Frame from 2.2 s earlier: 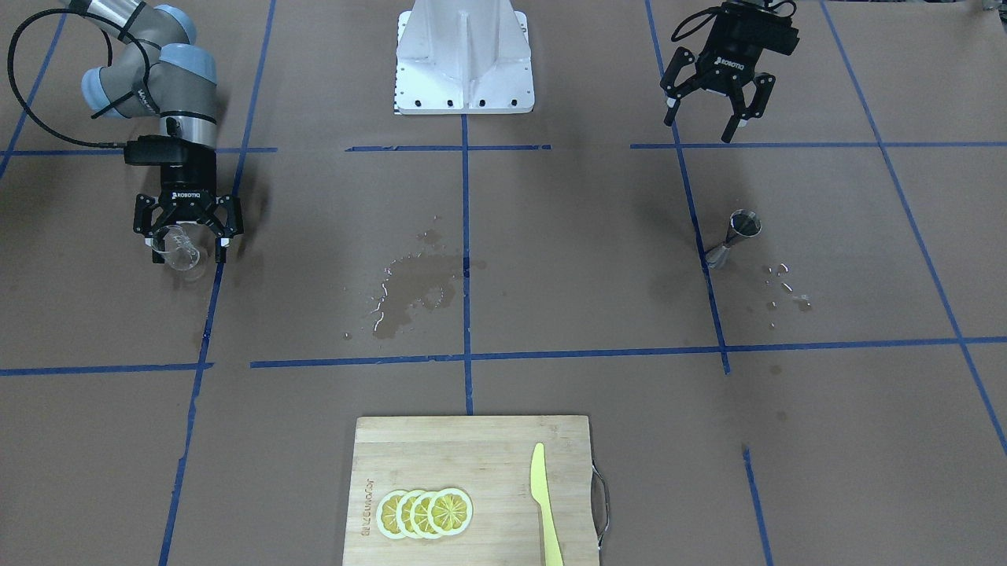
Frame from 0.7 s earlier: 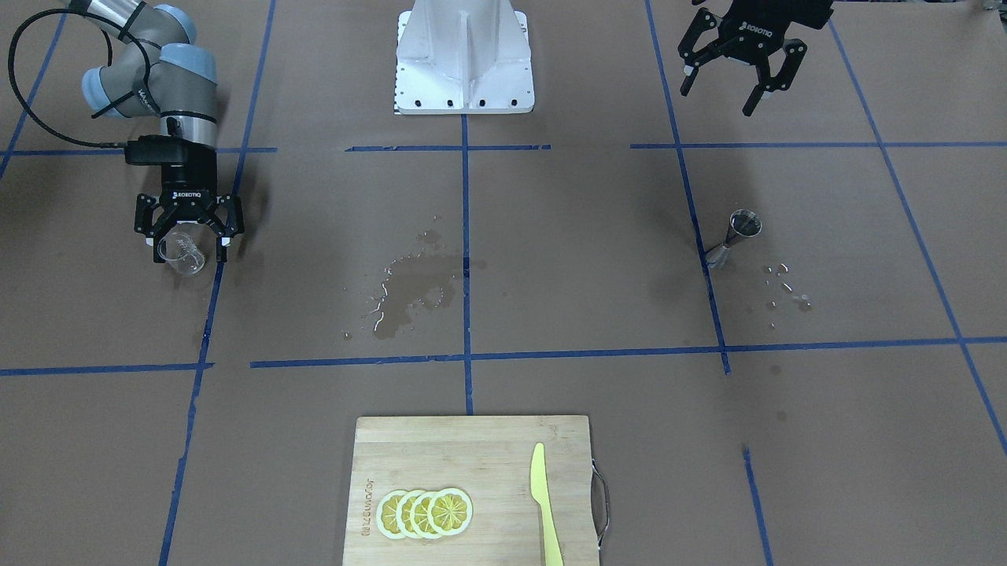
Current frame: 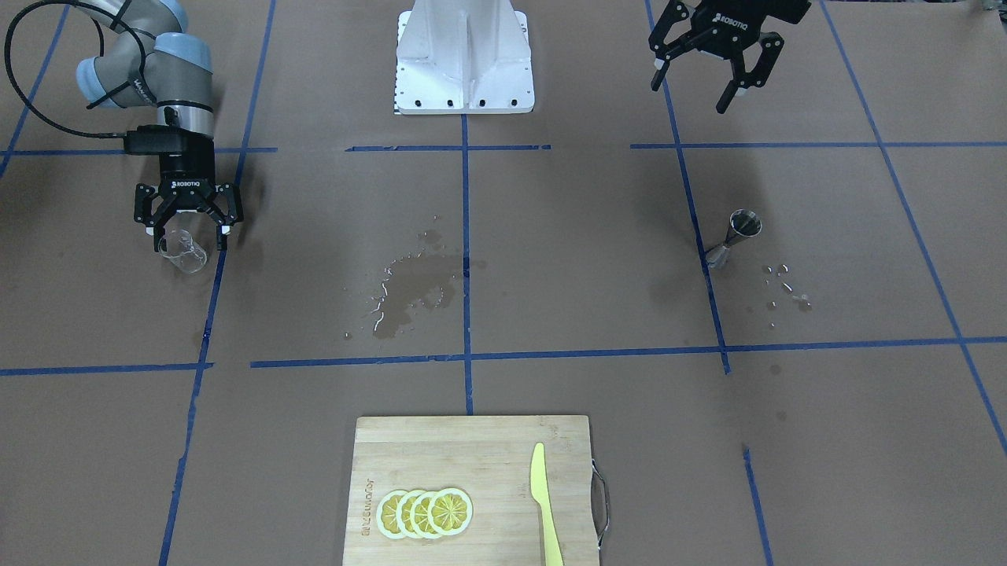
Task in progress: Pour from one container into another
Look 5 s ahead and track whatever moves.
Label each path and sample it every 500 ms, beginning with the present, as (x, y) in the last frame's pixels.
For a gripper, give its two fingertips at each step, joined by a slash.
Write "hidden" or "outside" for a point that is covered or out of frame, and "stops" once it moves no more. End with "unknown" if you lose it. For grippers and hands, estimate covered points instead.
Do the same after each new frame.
robot's left gripper: (718, 111)/(657, 90) (712, 106)/(650, 85) (728, 108)/(663, 87) (773, 120)/(698, 100) (836, 148)/(751, 128) outside/(922, 207) outside outside outside outside outside
robot's right gripper: (221, 254)/(165, 254) (214, 227)/(157, 229) (205, 185)/(148, 191) (196, 147)/(139, 155) (136, 145)/(75, 156) (49, 153)/outside outside outside outside outside outside

